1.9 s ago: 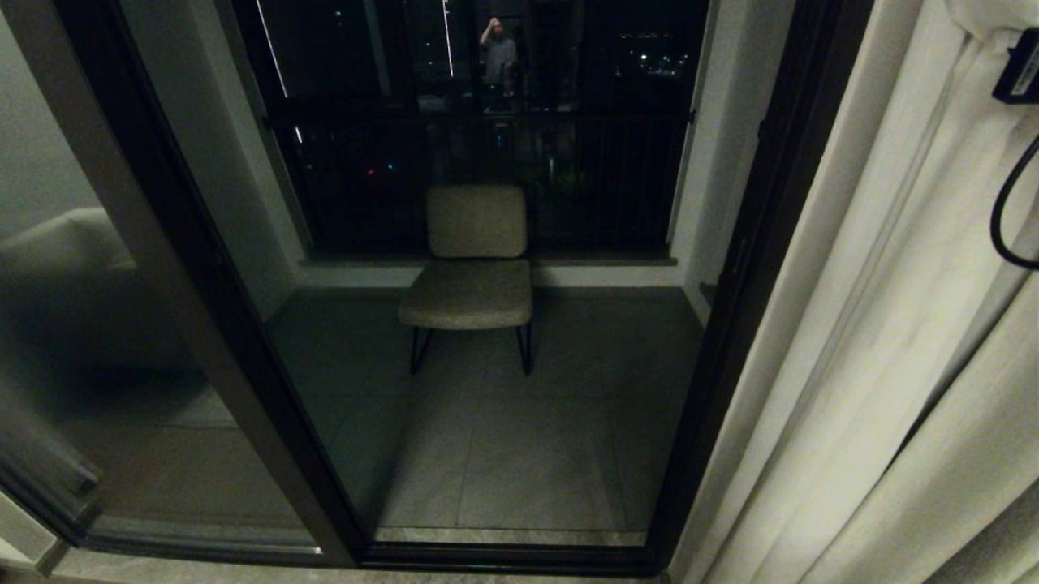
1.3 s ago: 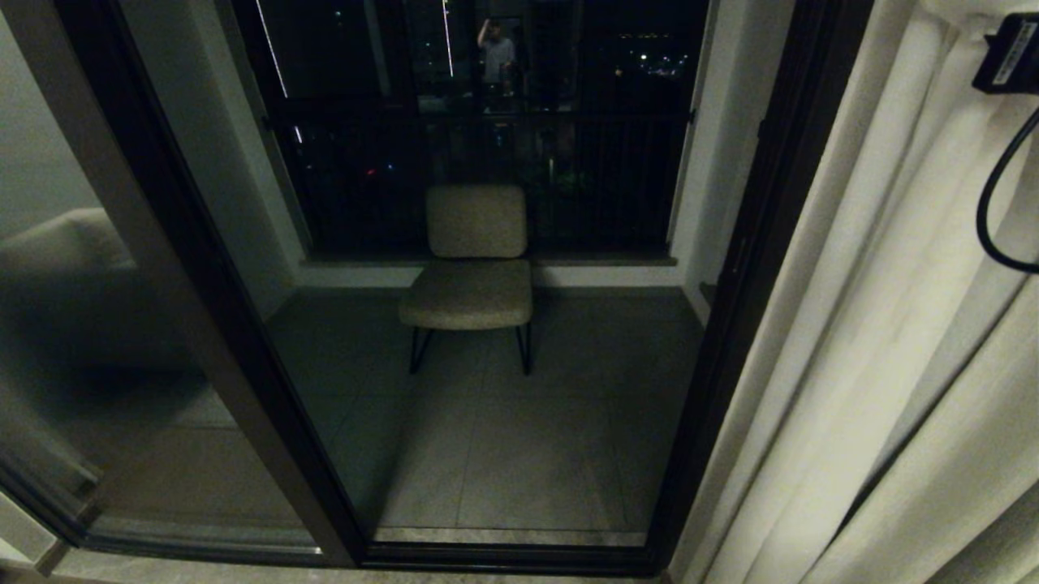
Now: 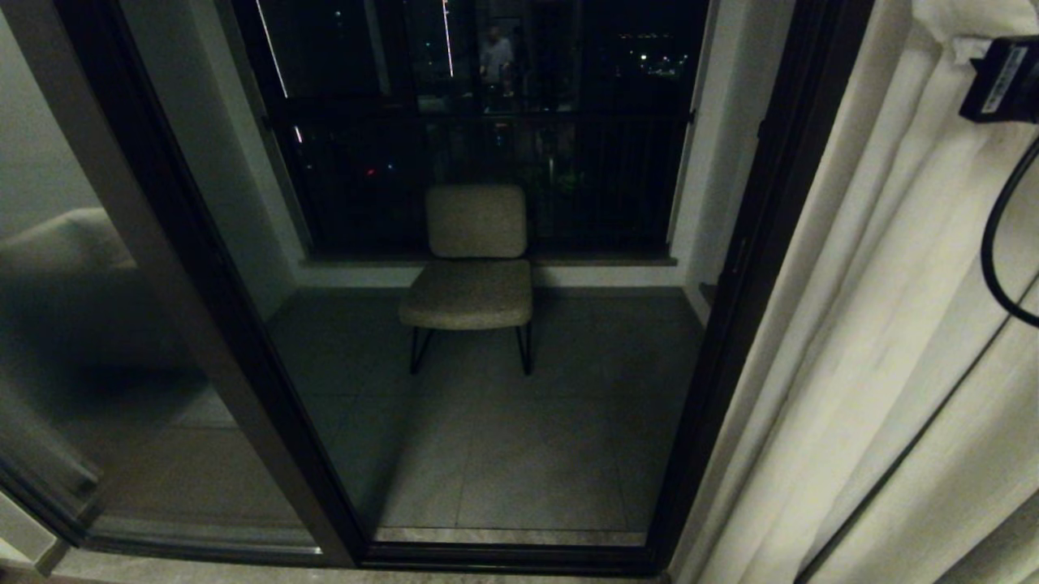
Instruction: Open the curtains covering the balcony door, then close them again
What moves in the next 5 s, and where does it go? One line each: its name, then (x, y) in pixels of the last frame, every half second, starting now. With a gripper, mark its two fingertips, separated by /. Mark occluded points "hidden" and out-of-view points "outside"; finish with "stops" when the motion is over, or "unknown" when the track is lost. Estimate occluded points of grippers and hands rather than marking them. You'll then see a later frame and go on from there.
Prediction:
white sheer curtain: (877, 308) (878, 308) (897, 321) (910, 333) (901, 337) (893, 333) (888, 329) (885, 324) (880, 320) stops
white sheer curtain: hidden hidden hidden hidden hidden (13, 569) (20, 563) (28, 554) (37, 543) (46, 530) (56, 516)
right gripper: (938, 49)/(943, 39) (941, 50)/(946, 40) (949, 44)/(953, 35) (949, 38)/(952, 30) (933, 39)/(937, 31) (908, 42)/(911, 34) (887, 43)/(890, 35) (872, 47)/(875, 38) (860, 48)/(864, 40) (853, 45)/(856, 37) (849, 41)/(853, 33)

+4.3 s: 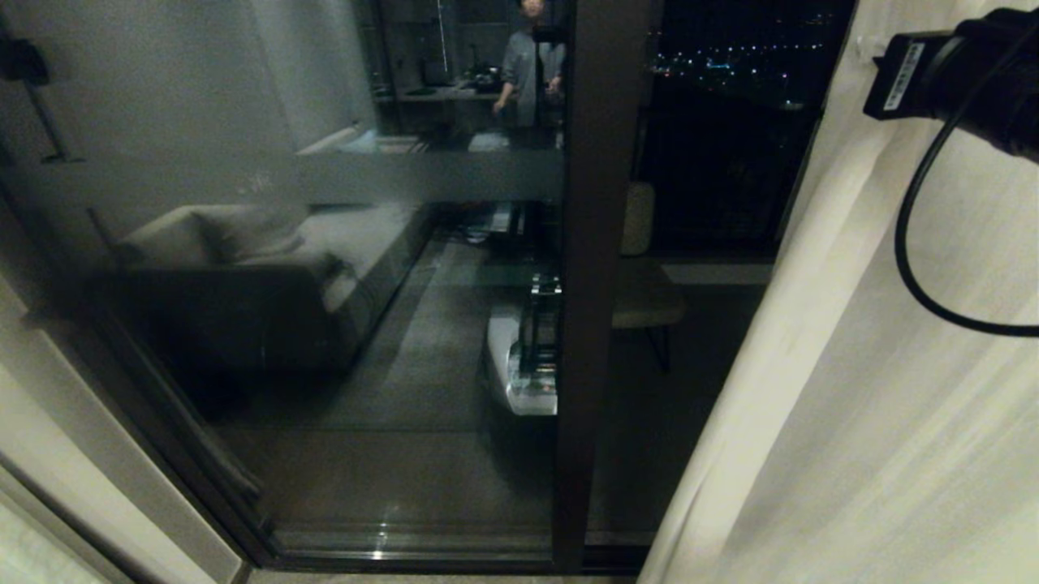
white sheer curtain: (877, 318) (875, 318) (873, 318) (870, 317) (867, 316) (864, 317) (852, 304) (818, 299) (807, 304) (834, 314) (873, 320)
white sheer curtain: (42, 537) (51, 523) (61, 506) (72, 483) (82, 463) stops
right gripper: (854, 47)/(857, 39) (851, 43)/(854, 35) (848, 42)/(851, 34) (838, 47)/(841, 39) (822, 53)/(825, 45) (813, 45)/(817, 37) (735, 22)/(739, 14) (644, 32)/(647, 24) (641, 43)/(645, 35) (728, 50)/(734, 43) (823, 61)/(837, 56)

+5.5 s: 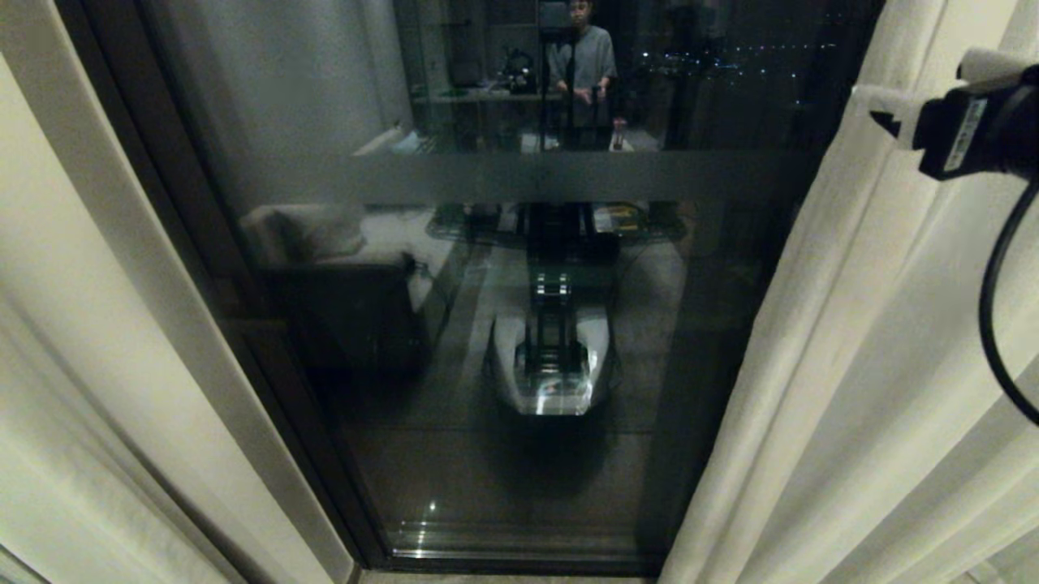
right gripper: (851, 91)/(873, 89) (944, 249)/(965, 249) outside outside outside outside outside outside outside outside outside

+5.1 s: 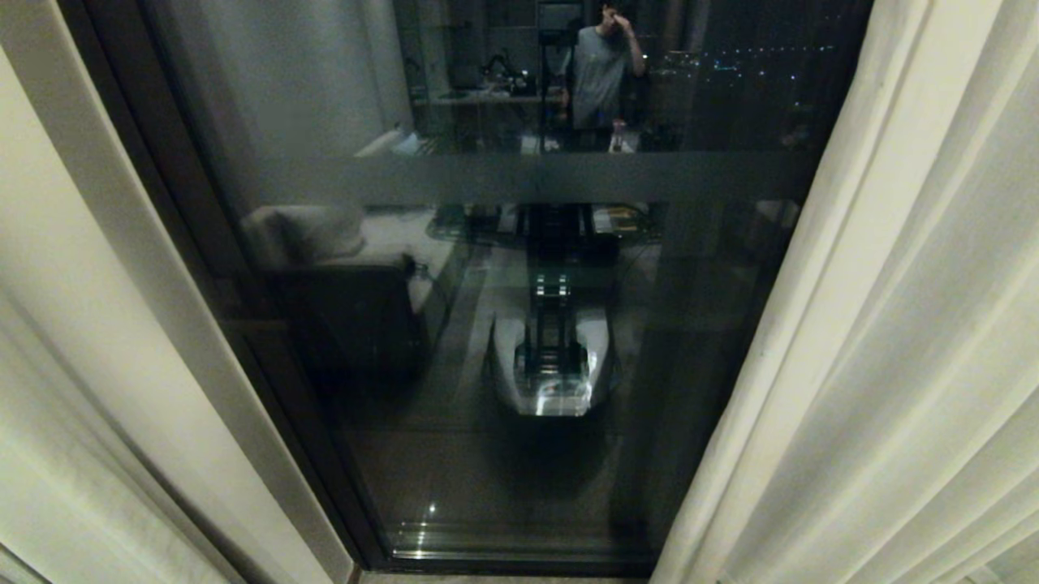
white sheer curtain: (894, 324) (896, 324) (898, 324) (900, 324) (902, 327) (909, 334) (935, 369) (949, 404) (954, 417) stops
white sheer curtain: (83, 461) (83, 461) (83, 461) (83, 461) (84, 457) (88, 449) (99, 422) (108, 398) (112, 388) stops

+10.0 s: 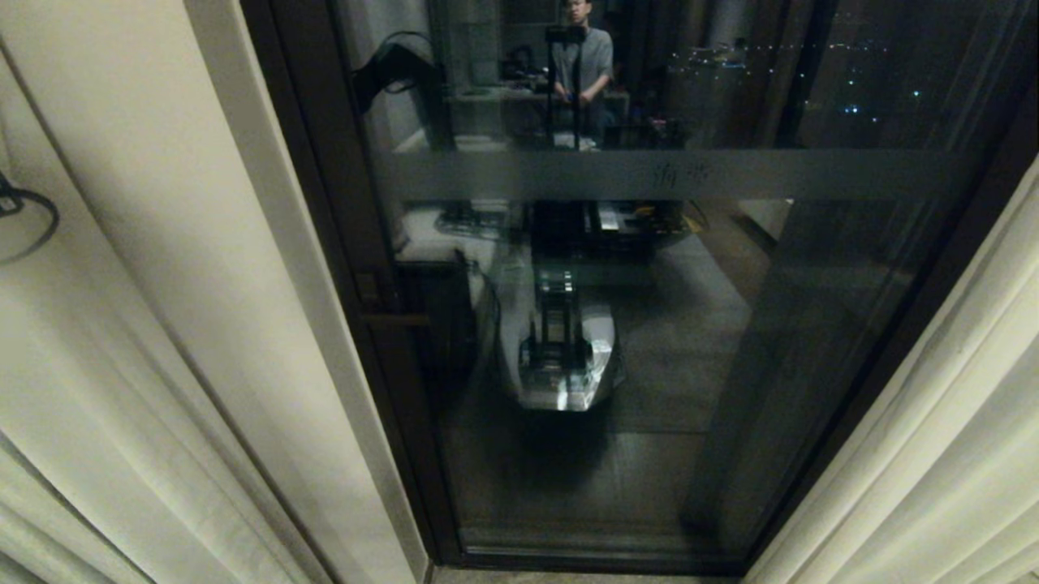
white sheer curtain: (955, 419) (955, 419) (955, 419) (955, 419) (955, 419) (955, 419) (951, 412) (937, 389) (915, 349) (885, 321) (852, 308)
white sheer curtain: (110, 388) (110, 388) (110, 385) (123, 360) (153, 334) (169, 322) (172, 317) (165, 317) (163, 320) (161, 323) (158, 328)
left gripper: (11, 169)/(7, 161) outside (10, 138)/(5, 130) (88, 126)/(83, 120) (167, 126)/(162, 118) (207, 135)/(202, 126) (227, 141)/(222, 133) (234, 143)/(229, 135) (238, 149)/(234, 141) (243, 154)/(239, 146) (247, 157)/(244, 149)

